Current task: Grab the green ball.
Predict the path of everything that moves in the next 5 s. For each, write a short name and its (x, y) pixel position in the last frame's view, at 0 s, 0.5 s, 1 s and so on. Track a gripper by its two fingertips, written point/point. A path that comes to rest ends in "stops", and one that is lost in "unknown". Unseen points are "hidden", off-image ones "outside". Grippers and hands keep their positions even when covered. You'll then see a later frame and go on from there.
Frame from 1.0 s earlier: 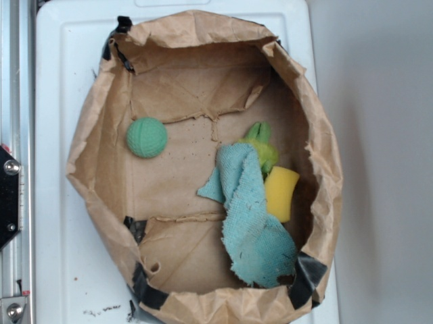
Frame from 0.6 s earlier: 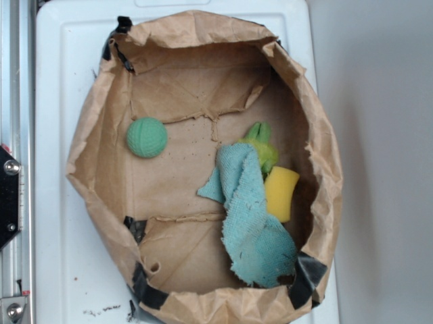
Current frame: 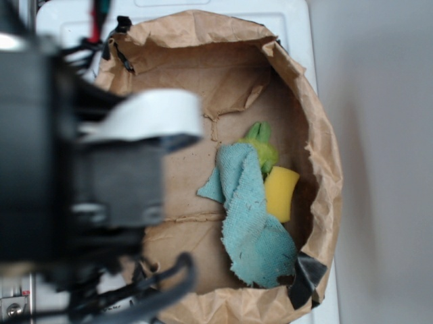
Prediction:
robot's right gripper: (90, 133)/(120, 231) (158, 62)/(152, 151) (198, 80)/(178, 157) (210, 82)/(192, 156) (210, 83)/(191, 156) (174, 62)/(152, 128) (198, 63)/(183, 126) (219, 77)/(207, 139) (206, 109)/(194, 170) (194, 124)/(184, 184) (200, 129)/(190, 178)

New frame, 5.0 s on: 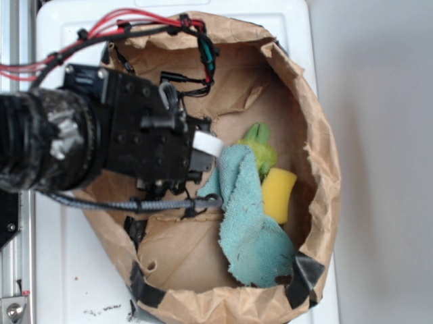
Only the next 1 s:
robot's right gripper: (200, 129)/(190, 178) (192, 138)/(184, 173) (207, 150)/(202, 186)

